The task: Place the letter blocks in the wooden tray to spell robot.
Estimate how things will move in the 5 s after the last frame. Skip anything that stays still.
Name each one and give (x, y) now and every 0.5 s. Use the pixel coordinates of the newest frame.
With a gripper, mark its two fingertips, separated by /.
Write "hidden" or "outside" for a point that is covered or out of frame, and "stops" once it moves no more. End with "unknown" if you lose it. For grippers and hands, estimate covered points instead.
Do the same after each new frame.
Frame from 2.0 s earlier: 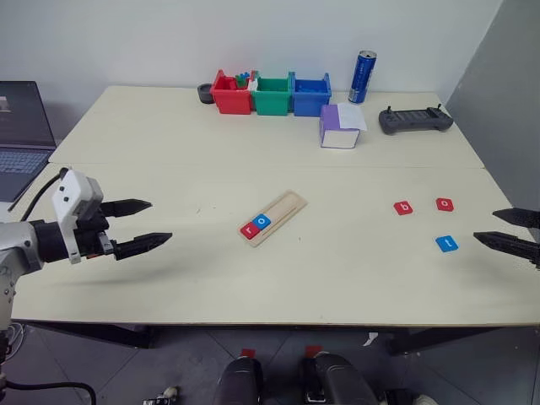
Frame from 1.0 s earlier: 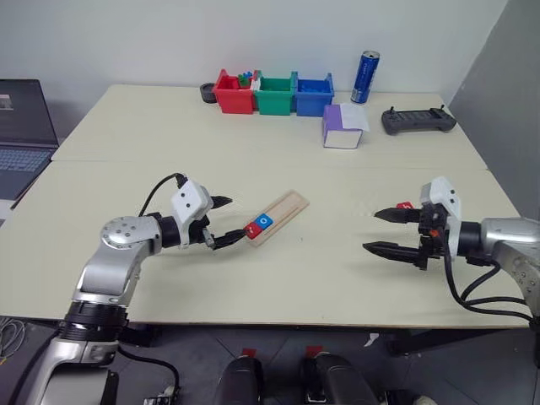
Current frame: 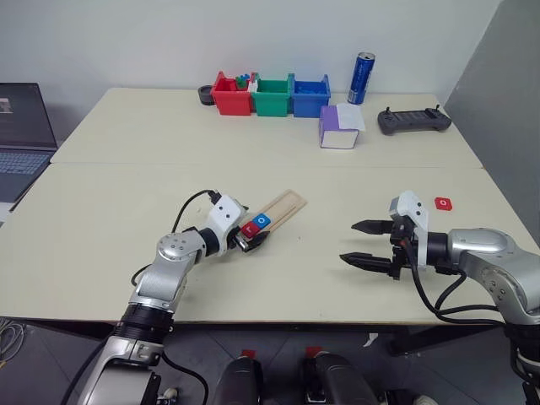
wooden tray: (273, 219) (273, 219) (277, 218) (323, 244) (332, 250) (332, 251) (332, 251) stops
red letter r block: (250, 230) (250, 230) (254, 228) (294, 242) (302, 246) (300, 251) stops
blue letter o block: (262, 221) (262, 221) (267, 219) (311, 240) (320, 246) (319, 248) stops
red letter b block: hidden hidden (403, 208) (403, 208) (403, 208) (403, 208) (403, 208) (403, 208) (401, 206) (387, 209) (350, 225)
left gripper: (250, 208)/(270, 232) (251, 217)/(272, 238) (255, 218)/(273, 236) (303, 232)/(308, 259) (312, 235)/(316, 267) (289, 219)/(292, 254) (250, 214)/(254, 253) (244, 219)/(248, 259) (245, 223)/(249, 264) (239, 222)/(245, 263) (239, 223)/(244, 264)
right gripper: (351, 226)/(339, 256) (354, 227)/(341, 256) (360, 224)/(348, 253) (398, 248)/(382, 277) (406, 252)/(390, 280) (441, 206)/(415, 228) (433, 199)/(406, 210) (424, 199)/(399, 205) (414, 200)/(390, 208) (395, 206)/(381, 212) (358, 223)/(344, 230)

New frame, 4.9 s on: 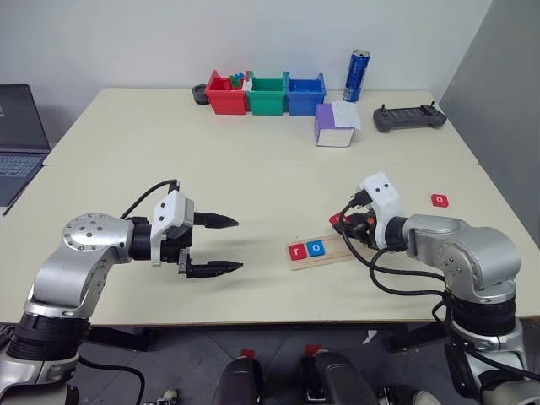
red letter b block: (339, 220) (393, 242) (397, 245) (399, 246) (394, 244) (357, 246) (339, 246) (329, 244) (322, 244) stops
left gripper: (239, 224)/(244, 264) (240, 223)/(244, 263) (239, 222)/(243, 262) (234, 230)/(238, 270) (231, 234)/(235, 274) (232, 232)/(236, 273) (233, 234)/(237, 275) (232, 238)/(238, 278) stops
right gripper: (347, 218)/(333, 225) (402, 243)/(387, 246) (411, 229)/(404, 254) (407, 231)/(407, 262) (399, 235)/(399, 255) (360, 236)/(362, 254) (341, 235)/(345, 253) (331, 234)/(335, 252) (324, 234)/(328, 251) (324, 234)/(328, 251) (327, 230)/(334, 252)

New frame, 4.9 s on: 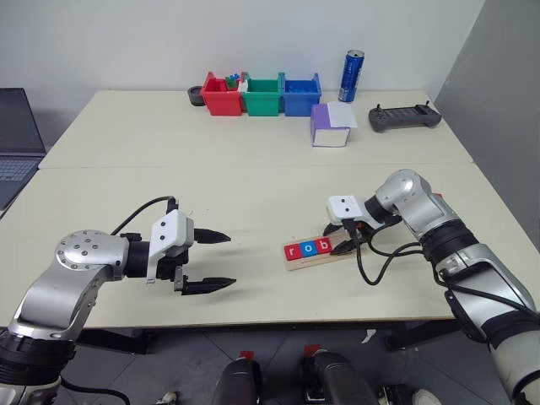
red letter o block: (435, 199) hidden (435, 199) (435, 199) (435, 199) hidden (435, 199) (435, 199) (430, 203) (406, 219) (394, 237)
left gripper: (231, 239)/(236, 280) (231, 236)/(236, 278) (234, 230)/(239, 272) (232, 228)/(238, 269) (230, 226)/(236, 267) (233, 219)/(242, 258) (234, 216)/(245, 255) (234, 221)/(245, 259) (233, 221)/(244, 260) (242, 215)/(250, 253) (250, 215)/(255, 254)
right gripper: (322, 235)/(329, 254) (348, 213)/(354, 246) (459, 200)/(428, 208) (460, 194)/(430, 200) (462, 188)/(432, 192) (456, 190)/(427, 195) (453, 189)/(426, 194) (447, 191)/(420, 196) (438, 199)/(417, 202) (414, 216)/(396, 218) (407, 222)/(379, 225)

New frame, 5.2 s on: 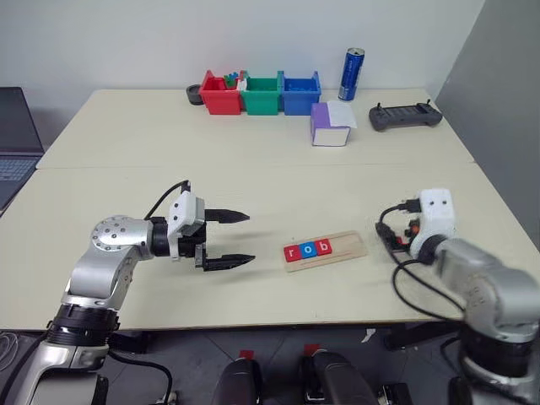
red letter o block: (395, 243) (395, 244) (402, 248) (401, 247) (388, 246) (343, 242) (346, 243) (342, 243) stops
blue letter t block: hidden (440, 238) hidden hidden hidden (445, 241) (445, 241) hidden (445, 241) (439, 238) (427, 237)
left gripper: (251, 218)/(256, 256) (239, 230)/(246, 270) (234, 240)/(242, 280) (233, 237)/(242, 278) (232, 234)/(241, 276) (229, 234)/(240, 275) (228, 235)/(239, 276) (226, 240)/(236, 280) (226, 240)/(236, 280) (230, 232)/(239, 273) (234, 230)/(242, 272)
right gripper: (412, 219)/(376, 224) (395, 230)/(392, 262) (393, 236)/(394, 267) (396, 237)/(396, 260) (385, 238)/(386, 256) (337, 235)/(342, 251) (342, 235)/(346, 251) (338, 235)/(343, 251) (338, 224)/(348, 257) (459, 227)/(432, 238) (469, 225)/(439, 230)

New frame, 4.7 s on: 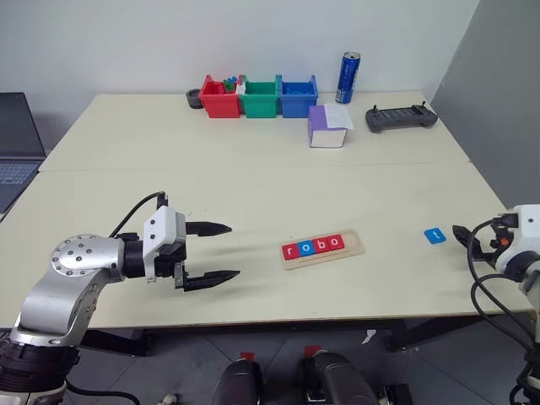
blue letter t block: (435, 236) (422, 238) (410, 240) (402, 242) (400, 243) (397, 245) (388, 242) (384, 236) (396, 233) (408, 230) (415, 236)
right gripper: (487, 221)/(453, 226) (458, 228)/(430, 232) (428, 235)/(406, 238) (409, 237)/(391, 242) (401, 230)/(390, 248) (398, 224)/(390, 251) (396, 219)/(388, 247) (396, 216)/(388, 241) (406, 221)/(395, 238) (416, 226)/(401, 234) (429, 226)/(406, 231)

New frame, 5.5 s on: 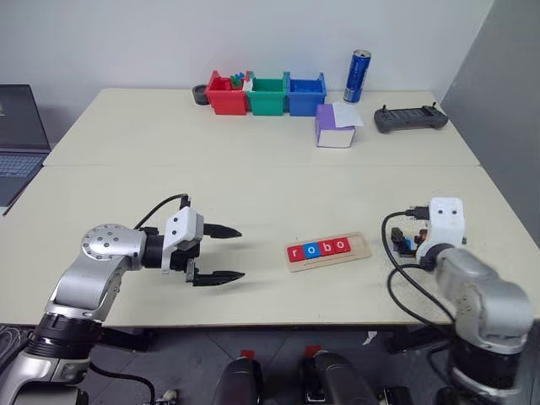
blue letter t block: (403, 245) (402, 246) (400, 247) (397, 245) (402, 248) (407, 252) (405, 251) (404, 251) (390, 248) (360, 240) (360, 240)
left gripper: (242, 235)/(246, 274) (231, 236)/(236, 276) (232, 238)/(238, 279) (237, 235)/(241, 274) (236, 233)/(240, 273) (235, 231)/(238, 271) (232, 236)/(236, 276) (227, 240)/(233, 281) (230, 235)/(238, 277) (235, 237)/(244, 278) (234, 246)/(243, 286)
right gripper: (426, 228)/(394, 230) (407, 234)/(395, 262) (399, 230)/(389, 255) (401, 239)/(388, 250) (416, 241)/(399, 259) (431, 243)/(410, 268) (420, 238)/(411, 270) (403, 239)/(404, 269) (390, 240)/(390, 257) (359, 232)/(361, 249) (359, 231)/(361, 249)

